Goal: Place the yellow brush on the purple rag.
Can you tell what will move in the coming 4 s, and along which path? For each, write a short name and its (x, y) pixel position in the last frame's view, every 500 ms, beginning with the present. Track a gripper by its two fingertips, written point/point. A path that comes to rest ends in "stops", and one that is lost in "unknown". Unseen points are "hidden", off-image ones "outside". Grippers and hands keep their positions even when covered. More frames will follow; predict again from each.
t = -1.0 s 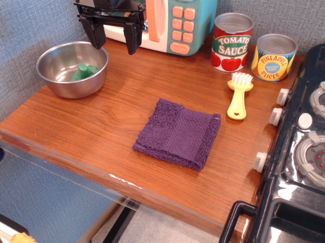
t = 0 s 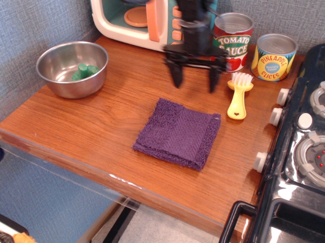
yellow brush: (239, 95) (234, 91) (229, 87) (217, 84) (199, 63) (170, 84) (166, 107) (168, 122) (170, 131)
black robot gripper: (178, 87)/(212, 92) (192, 88)/(223, 93) (206, 90)/(233, 95) (207, 92)/(225, 96) (189, 71)/(205, 74) (161, 90)/(178, 93) (152, 103)/(175, 109) (150, 106)/(180, 116) (145, 91)/(181, 102)

